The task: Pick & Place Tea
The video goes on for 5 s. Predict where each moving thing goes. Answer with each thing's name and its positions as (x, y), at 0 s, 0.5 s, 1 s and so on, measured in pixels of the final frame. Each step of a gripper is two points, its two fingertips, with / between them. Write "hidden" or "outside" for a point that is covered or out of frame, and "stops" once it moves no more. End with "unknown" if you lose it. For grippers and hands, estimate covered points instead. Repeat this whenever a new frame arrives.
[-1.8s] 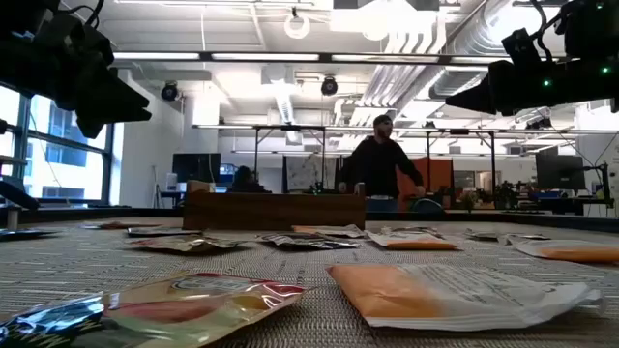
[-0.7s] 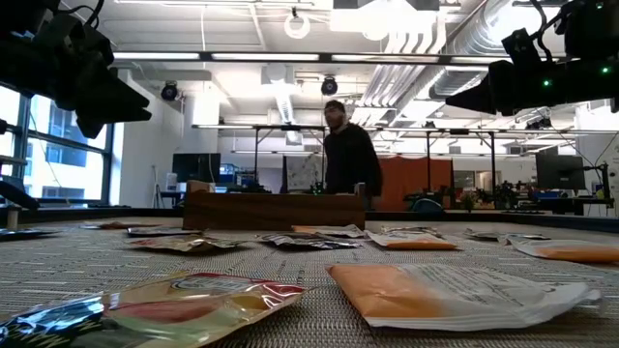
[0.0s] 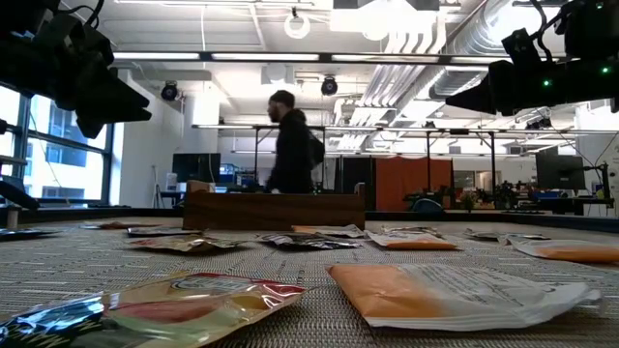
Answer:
robot's left gripper: (150, 117)/(148, 105) (150, 117)/(148, 105) (150, 117)/(148, 105) (150, 117)/(148, 105) (150, 117)/(148, 105) (150, 117)/(148, 105) (150, 116)/(148, 104) (147, 122)/(144, 111) (160, 94)/(160, 82) (160, 98)/(161, 87) (160, 99)/(161, 88)
robot's right gripper: (446, 101)/(446, 101) (446, 101)/(446, 101) (445, 101)/(446, 101) (446, 101)/(446, 101) (445, 100)/(446, 100) (446, 95)/(446, 96) (445, 94)/(445, 94) (442, 86)/(443, 87) (417, 124)/(418, 130) (414, 207)/(411, 210) (421, 255)/(419, 253)

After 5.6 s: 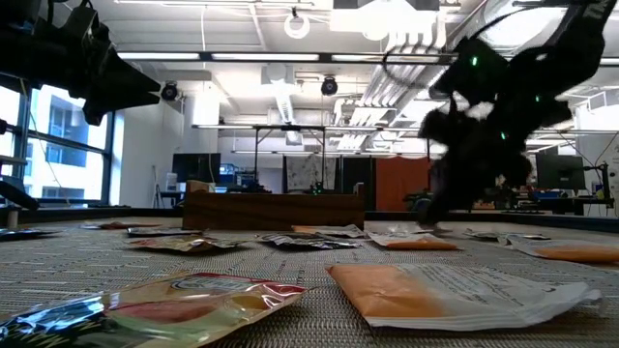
yellow and red tea packet: (418, 229) (363, 112) (323, 162) (328, 183) (331, 194) stops
robot's left gripper: (159, 100)/(160, 89) (159, 100)/(161, 89) (159, 100)/(161, 89) (159, 100)/(161, 89) (159, 100)/(161, 89) (159, 100)/(161, 88) (162, 113)/(162, 98) (127, 163)/(119, 157) (60, 210)/(45, 204) (42, 244)/(22, 249) (26, 246)/(24, 246)
robot's right gripper: (418, 216)/(418, 216) (374, 89)/(374, 89) (328, 141)/(328, 141) (332, 164)/(332, 163) (326, 157)/(328, 153) (295, 121)/(295, 121) (289, 122)/(289, 121) (292, 128)/(293, 125) (303, 145)/(303, 142) stops

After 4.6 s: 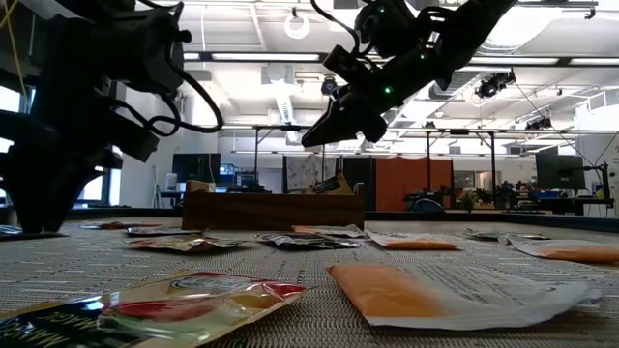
yellow and red tea packet: (20, 233) (25, 232) (73, 229) (171, 216) (212, 210) (234, 215) (229, 231) (232, 231) (231, 229) (225, 231) (225, 231)
robot's left gripper: (38, 246)/(21, 250) (39, 234)/(39, 234) (98, 216)/(98, 216) (172, 202)/(172, 202) (206, 192)/(206, 192) (239, 171)/(239, 171) (234, 184)/(236, 184) (227, 238)/(236, 242) (232, 233)/(233, 233) (226, 204)/(226, 204) (234, 229)/(239, 230)
robot's right gripper: (302, 144)/(302, 141) (301, 142)/(301, 139) (293, 128)/(293, 129) (283, 131)/(284, 140) (261, 160)/(266, 170) (264, 166)/(269, 175) (266, 171)/(271, 179) (266, 170)/(270, 179) (268, 174)/(272, 181) (269, 175)/(273, 183) (271, 179)/(276, 187)

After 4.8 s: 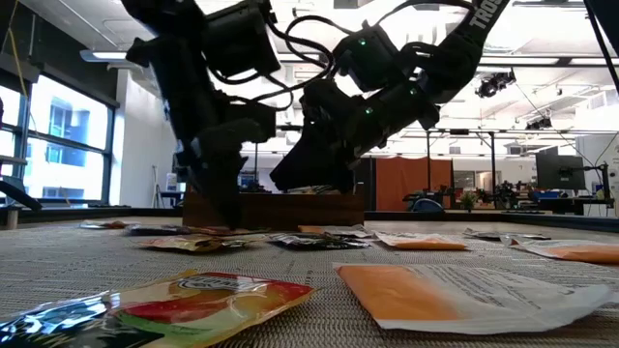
yellow and red tea packet: (226, 232) (223, 231) (221, 231) (221, 230) (215, 230) (214, 230) (225, 231) (237, 231) (248, 231) (258, 232) (263, 232)
dark foil tea packet: (160, 231) (160, 231) (160, 231) (160, 231) (152, 231) (152, 229) (169, 228) (176, 228) (175, 231) (170, 233) (166, 235)
robot's left gripper: (233, 231)/(235, 231) (231, 219)/(240, 219) (224, 241)/(233, 245) (223, 250)/(224, 250) (224, 214)/(224, 214) (170, 215)/(170, 215) (196, 233)/(196, 233) (209, 235)/(209, 235) (210, 232)/(210, 232) (224, 214)/(224, 214) (240, 221)/(240, 221)
robot's right gripper: (271, 178)/(275, 186) (271, 179)/(275, 186) (272, 180)/(276, 187) (272, 180)/(276, 188) (271, 173)/(275, 181) (263, 160)/(268, 166) (251, 209)/(258, 213) (249, 218)/(258, 224) (256, 213)/(272, 219) (268, 220)/(284, 224) (296, 218)/(309, 219)

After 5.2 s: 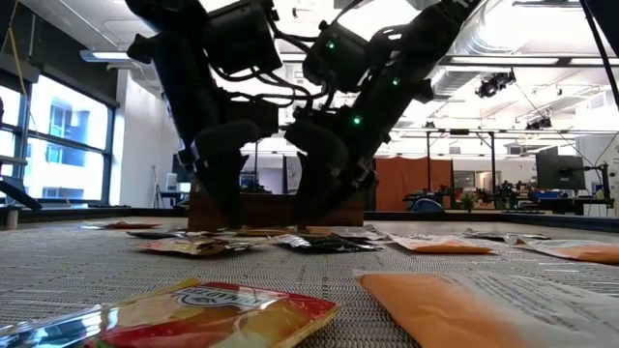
yellow and red tea packet: (263, 232) (274, 231) (299, 233) (289, 231) (287, 231) (308, 232) (314, 232) (312, 230) (325, 223) (329, 179) (326, 167)
yellow and red tea packet: (198, 246) (198, 246) (198, 246) (184, 246) (182, 246) (213, 248) stops
dark foil tea packet: (166, 235) (167, 235) (169, 235) (157, 234) (155, 234) (190, 234) (190, 235) (192, 235) (196, 234) stops
robot's left gripper: (240, 223)/(240, 223) (250, 229)/(250, 229) (284, 244)/(284, 244) (271, 226)/(271, 226) (241, 211)/(241, 211) (269, 231)/(269, 231) (271, 232)/(271, 232) (269, 231)/(269, 231) (269, 205)/(269, 205) (258, 174)/(258, 174) (252, 171)/(252, 171)
robot's right gripper: (293, 217)/(308, 220) (292, 218)/(309, 223) (308, 224)/(326, 228) (323, 228)/(340, 232) (308, 219)/(322, 223) (304, 217)/(322, 224) (327, 230)/(341, 230) (335, 250)/(347, 247) (342, 242)/(343, 242) (334, 168)/(335, 167) (330, 160)/(330, 160)

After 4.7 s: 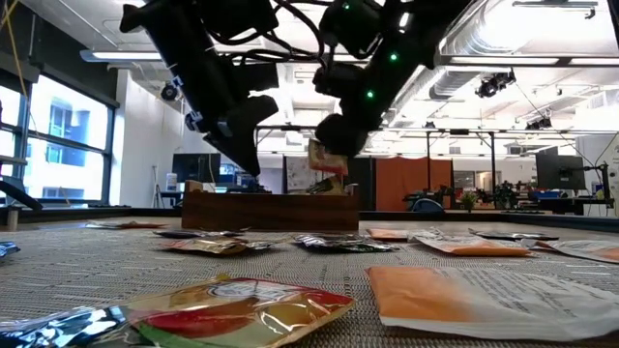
yellow and red tea packet: (329, 158) (325, 172) (321, 186) (319, 196) (318, 198) (321, 198) (324, 198) (325, 198) (325, 198) hidden hidden
yellow and red tea packet: (215, 246) (215, 246) (215, 246) (215, 246) (215, 246) (215, 246) (215, 246) (215, 246) (204, 246) (186, 245) (185, 237)
wooden box: (271, 210) (271, 210) (271, 210) (271, 210) (272, 210) (278, 210) (283, 210) stops
dark foil tea packet: (197, 234) (197, 234) (197, 234) (197, 234) (197, 234) (197, 234) (197, 234) (197, 234) (188, 234) (172, 234) (168, 233)
robot's left gripper: (257, 173)/(257, 173) (252, 171)/(252, 171) (250, 170)/(250, 170) (235, 166)/(235, 166) (224, 128)/(224, 128) (216, 136)/(216, 136) (179, 135)/(179, 135) (171, 137)/(174, 137) (180, 164)/(179, 151) (171, 235)/(176, 225) (187, 239)/(192, 226)
robot's right gripper: (335, 151)/(336, 151) (327, 167)/(328, 167) (325, 176)/(327, 173) (311, 159)/(314, 158) (328, 199)/(328, 199) (311, 182)/(311, 182) (306, 162)/(302, 165) (285, 176)/(269, 179) (267, 242)/(245, 226) (246, 265)/(228, 237) (238, 256)/(228, 239)

